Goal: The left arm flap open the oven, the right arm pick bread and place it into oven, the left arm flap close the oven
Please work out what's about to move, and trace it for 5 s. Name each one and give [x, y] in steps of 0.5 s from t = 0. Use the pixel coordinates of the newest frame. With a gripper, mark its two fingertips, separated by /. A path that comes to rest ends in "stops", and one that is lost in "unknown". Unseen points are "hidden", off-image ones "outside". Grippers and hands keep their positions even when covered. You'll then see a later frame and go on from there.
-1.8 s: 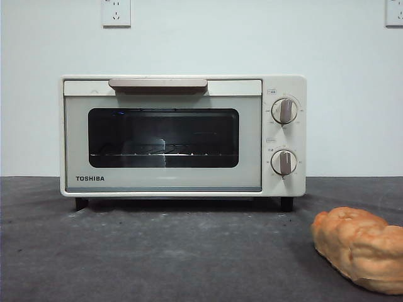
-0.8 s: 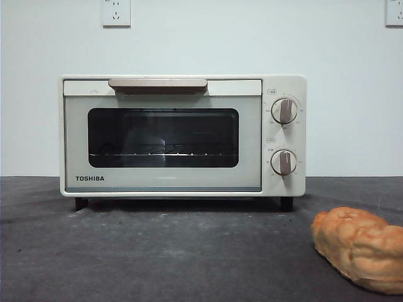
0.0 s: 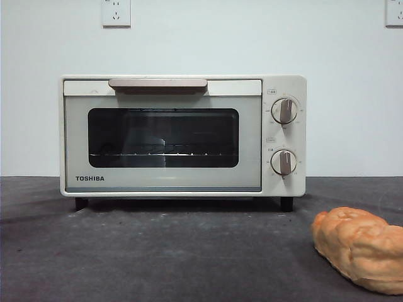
golden bread loaf: [364, 250] [364, 250] [364, 250] [364, 250] [364, 250] [362, 210] [361, 107] [362, 41] [363, 28] stops
toaster oven door with glass window: [163, 135] [163, 135] [163, 135] [163, 135] [163, 135] [163, 135] [163, 135] [163, 135] [163, 135] [160, 137] [152, 150]
left gripper: outside outside outside outside outside outside [96, 21]/[100, 15] [127, 50]/[132, 44] [149, 74]/[154, 69] [159, 89]/[164, 86] [148, 129]/[154, 125]
right gripper: outside outside outside [327, 192]/[395, 204] [322, 242]/[381, 230] [330, 206]/[372, 196] [329, 103]/[370, 97] [334, 37]/[373, 33] [335, 23]/[374, 19] stops

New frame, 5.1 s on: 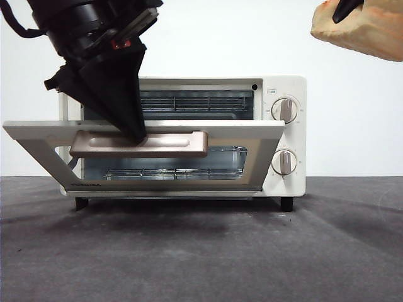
golden bread loaf: [363, 28] [363, 28] [361, 35] [282, 67] [216, 112] [192, 137] [194, 144] stops
toaster oven door with glass window: [150, 155] [150, 207] stops
left gripper: [139, 142]/[145, 138] [124, 145]/[131, 142] [71, 60]/[78, 56] outside outside outside outside outside outside outside outside
right gripper: [335, 23]/[374, 19] [335, 23]/[374, 19] [335, 33]/[373, 30] [255, 60]/[292, 65] [202, 100]/[231, 111] [179, 125]/[211, 138] [176, 117]/[218, 132] [172, 53]/[221, 79] [251, 0]/[281, 14] [301, 0]/[324, 40] [302, 0]/[326, 27]

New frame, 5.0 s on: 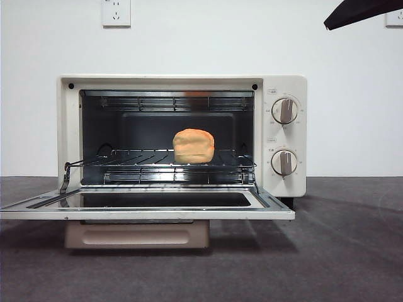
golden bread loaf: [193, 146] [193, 146] [193, 146] [193, 146] [193, 146] [195, 145] [197, 135] [198, 137] [198, 140] stops
toaster oven door with glass window: [150, 207] [150, 207] [150, 207] [150, 207] [150, 207] [151, 204] [157, 160] [163, 137] stops
left gripper: outside [5, 50]/[9, 45] [26, 125]/[32, 119] [14, 186]/[20, 181] [18, 224]/[24, 219] [27, 227]/[34, 220] [52, 191]/[56, 185] [66, 156]/[69, 151] [61, 86]/[64, 80] outside outside
right gripper: [302, 0]/[326, 27] [302, 0]/[326, 27] [303, 0]/[326, 27] [304, 0]/[327, 29] [304, 0]/[328, 30] [304, 0]/[328, 30] [304, 0]/[328, 30] [304, 0]/[328, 30] [305, 0]/[328, 30] [308, 0]/[332, 30] [295, 0]/[322, 17]

